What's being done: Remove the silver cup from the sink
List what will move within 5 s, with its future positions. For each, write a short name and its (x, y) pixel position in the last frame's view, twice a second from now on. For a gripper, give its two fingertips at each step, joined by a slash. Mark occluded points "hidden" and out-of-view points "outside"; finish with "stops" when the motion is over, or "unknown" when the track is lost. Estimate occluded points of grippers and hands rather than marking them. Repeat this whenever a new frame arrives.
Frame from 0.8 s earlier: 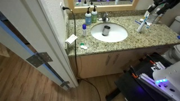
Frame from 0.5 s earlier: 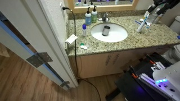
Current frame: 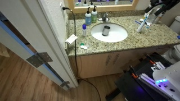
gripper: (155, 14)/(147, 12) (145, 17)/(136, 13) (142, 21)/(133, 17) (136, 24)/(128, 20) (132, 27)/(125, 23) (125, 26)/(118, 22) (121, 28)/(115, 24) (118, 29)/(112, 25) (115, 31)/(110, 27) (114, 32)/(108, 28) (114, 33)/(108, 29)

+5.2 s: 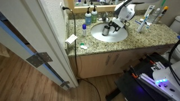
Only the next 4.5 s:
silver cup: (106, 31) (107, 31) (107, 30) (112, 28) (121, 23) (125, 10) (126, 12) (125, 16) (124, 17) (124, 18)
gripper: (113, 33)/(109, 29) (112, 32)/(110, 31) (111, 31)/(111, 31) (116, 28)/(116, 28) (126, 22)/(126, 22) (131, 9)/(130, 9) (130, 10)/(130, 10) (129, 15)/(129, 15) (129, 17)/(128, 17) (131, 15)/(127, 14)

